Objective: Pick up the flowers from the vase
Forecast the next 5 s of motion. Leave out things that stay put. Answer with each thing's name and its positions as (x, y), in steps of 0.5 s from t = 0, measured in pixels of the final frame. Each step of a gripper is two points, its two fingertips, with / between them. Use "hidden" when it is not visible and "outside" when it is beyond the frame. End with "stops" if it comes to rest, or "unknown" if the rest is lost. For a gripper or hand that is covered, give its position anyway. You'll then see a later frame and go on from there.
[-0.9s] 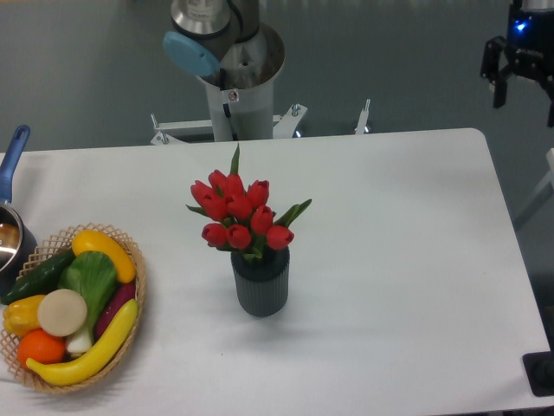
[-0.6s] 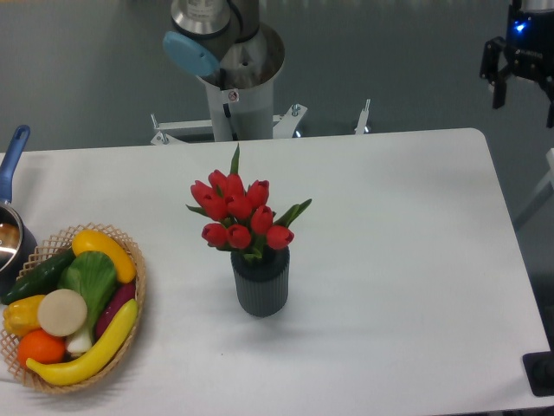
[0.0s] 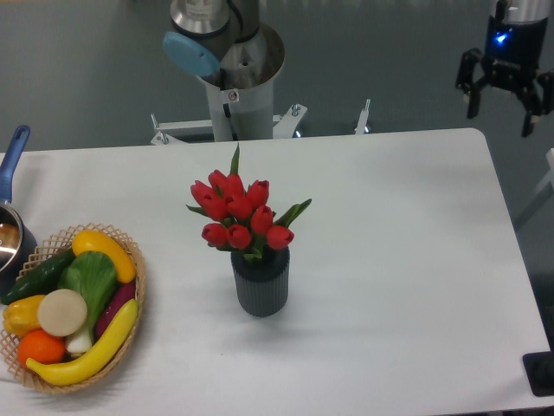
red tulip bouquet: (246, 221) (246, 221) (246, 221) (246, 221) (246, 221) (246, 221) (245, 223) (244, 226) (242, 229) (246, 226) (252, 210)
dark gray ribbed vase: (261, 276) (261, 276) (261, 276) (261, 276) (261, 276) (261, 276) (261, 276) (261, 276) (262, 276) (270, 278) (272, 278)
gripper: (525, 133)/(473, 117) (486, 153)/(435, 137) (447, 174)/(401, 154) (395, 199)/(352, 176) (337, 227)/(296, 197) (288, 244)/(252, 209) (274, 256)/(239, 219) (267, 261)/(237, 227) (258, 256)/(243, 239) (267, 253)/(250, 237) (271, 239)/(251, 222)

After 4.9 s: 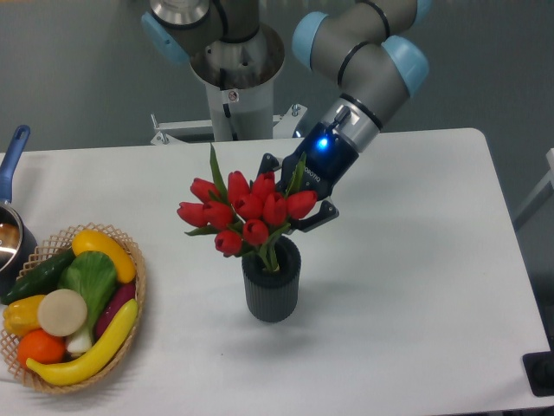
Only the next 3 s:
red tulip bouquet: (248, 216) (265, 192) (282, 168) (316, 147) (382, 145) (460, 170) (480, 178)
gripper: (269, 243)/(250, 226) (284, 221)/(261, 203) (298, 200)/(273, 180) (314, 183)/(288, 163) (397, 184)/(367, 165) (476, 204)/(445, 189) (497, 209)/(466, 196)

